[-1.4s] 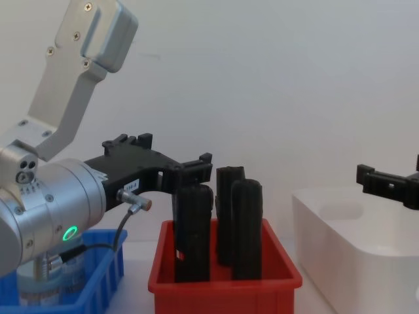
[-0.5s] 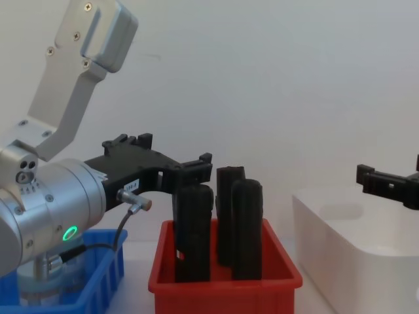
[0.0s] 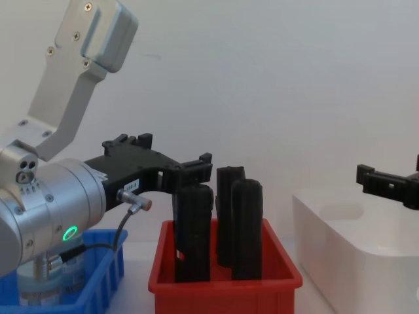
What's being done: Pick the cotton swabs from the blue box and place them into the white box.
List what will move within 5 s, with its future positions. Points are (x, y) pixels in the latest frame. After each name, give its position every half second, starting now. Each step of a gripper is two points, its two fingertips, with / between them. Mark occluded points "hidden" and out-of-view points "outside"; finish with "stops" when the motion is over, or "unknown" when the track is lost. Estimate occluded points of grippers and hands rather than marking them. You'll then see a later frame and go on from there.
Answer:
right gripper: (360, 175)/(418, 164) (360, 175)/(418, 164) (360, 175)/(418, 164) (349, 178)/(406, 166) (321, 184)/(376, 171) (294, 190)/(346, 176) (272, 197)/(316, 183) (251, 204)/(285, 192) (234, 210)/(260, 198) (233, 208)/(256, 196) (231, 207)/(253, 195)

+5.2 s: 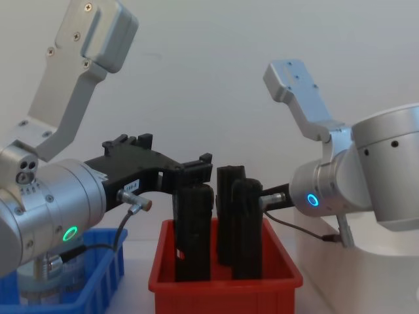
black cylindrical roll: (247, 234) (248, 232) (248, 222) (280, 157) (312, 92) (354, 108) (387, 158) (401, 228) (406, 247) stops
left gripper: (208, 166)/(148, 142) (208, 166)/(148, 142) (208, 166)/(148, 142) (208, 166)/(148, 142) (208, 166)/(148, 142) (208, 166)/(148, 142) (208, 166)/(148, 142) (208, 166)/(148, 142) (208, 166)/(148, 142) (200, 168)/(139, 144) (189, 170)/(129, 147)
right gripper: (230, 207)/(251, 194) (234, 204)/(252, 194) (236, 192)/(253, 184) (272, 126)/(290, 119) (308, 59)/(327, 54) (347, 78)/(367, 73) (366, 113)/(387, 109) (352, 143)/(377, 139) (346, 153)/(372, 149) stops

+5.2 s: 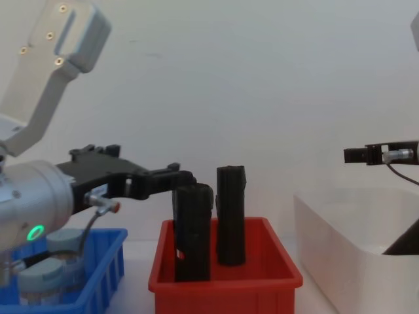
left gripper: (176, 175)/(116, 152) (138, 204)/(78, 184) (100, 233)/(41, 214) (70, 249)/(12, 231) (63, 260)/(5, 243) (67, 266)/(12, 250) (73, 271)/(21, 258) (70, 280)/(19, 265) (69, 283)/(20, 269) (66, 283)/(23, 272) (64, 276)/(26, 266)

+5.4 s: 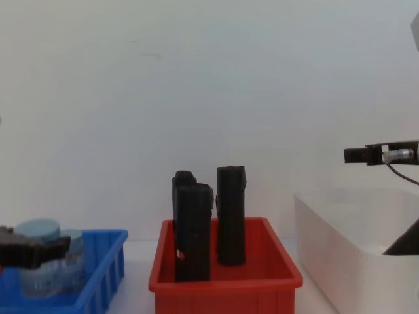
cotton swab jar with light blue lid: (39, 258) (55, 173) (106, 80) (176, 52) (230, 36) (249, 42) (255, 52) (254, 61) (252, 69) (252, 73) (251, 76)
left gripper: (67, 245)/(28, 235) (84, 163)/(42, 151) (134, 67)/(90, 57) (205, 33)/(162, 27) (260, 13)/(219, 9) (280, 22)/(237, 16) (285, 35)/(242, 28) (284, 46)/(241, 38) (282, 54)/(239, 46) (281, 59)/(238, 51) (280, 61)/(238, 53)
right gripper: (346, 156)/(372, 152) (345, 156)/(371, 152) (323, 146)/(354, 142) (295, 135)/(338, 126) (266, 128)/(316, 112) (246, 129)/(293, 102) (241, 128)/(285, 93) (237, 123)/(282, 86) (231, 118)/(278, 82) (230, 111)/(271, 81) (230, 103)/(263, 81)

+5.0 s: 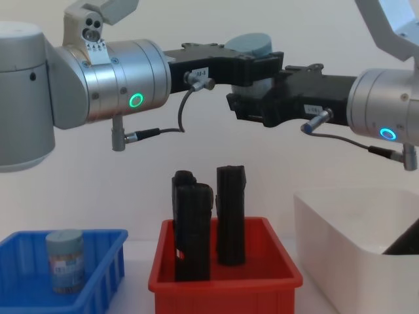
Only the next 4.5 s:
cotton swab jar with light blue lid: (251, 76) (250, 76) (261, 83) (290, 102) (331, 125) hidden hidden hidden hidden hidden
left gripper: (280, 61)/(238, 53) (282, 63)/(236, 54) (287, 65)/(231, 52) stops
right gripper: (230, 103)/(263, 81) (229, 102)/(263, 81) (241, 108)/(274, 87) (270, 126)/(302, 107) (308, 147)/(339, 133) (342, 169)/(374, 162) (367, 186)/(399, 185) (378, 188)/(410, 187) (378, 159)/(413, 160) (378, 133)/(416, 135)

